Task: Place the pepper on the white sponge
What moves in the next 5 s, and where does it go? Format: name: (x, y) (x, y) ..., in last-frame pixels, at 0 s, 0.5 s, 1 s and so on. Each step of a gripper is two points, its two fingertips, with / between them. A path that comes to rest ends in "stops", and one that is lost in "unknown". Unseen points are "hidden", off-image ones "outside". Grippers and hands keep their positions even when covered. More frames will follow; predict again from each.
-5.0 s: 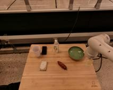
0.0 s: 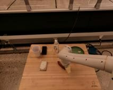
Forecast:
dark red pepper: (62, 65) (61, 65) (60, 65) (59, 64) (58, 64) (57, 64) (55, 63) (54, 63) (53, 63) (52, 62) (51, 62)
robot's right gripper: (68, 71)/(61, 62) (68, 71)/(60, 62) (67, 71)/(60, 62) (67, 71)/(60, 62) (67, 71)/(59, 63) (66, 70)/(59, 63) (64, 68)/(61, 65) (61, 66)/(60, 65) (59, 65)/(59, 65) (54, 64)/(54, 64) (50, 64)/(50, 63)

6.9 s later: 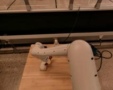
dark red pepper: (48, 61) (48, 61) (48, 61) (50, 62) (52, 63) (52, 63) (52, 63) (52, 63) (52, 63) (53, 64) (52, 65)
robot's right gripper: (48, 62)/(47, 62) (49, 63)/(46, 62) (50, 64)/(44, 61) (51, 64)/(44, 60) (48, 63)/(46, 62) (49, 62)/(46, 61) (52, 63)/(44, 59) (54, 63)/(46, 58) (56, 63)/(47, 58) (55, 63)/(50, 60) (52, 62)/(51, 62)

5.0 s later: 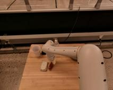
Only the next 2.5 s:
dark red pepper: (52, 65) (49, 65) (46, 65) (44, 66) (42, 66) (42, 66)
robot's right gripper: (52, 62)/(51, 62) (49, 62)/(48, 62) (46, 62)/(45, 62) (43, 63)/(42, 63) (43, 64)/(40, 63) (46, 64)/(36, 61)

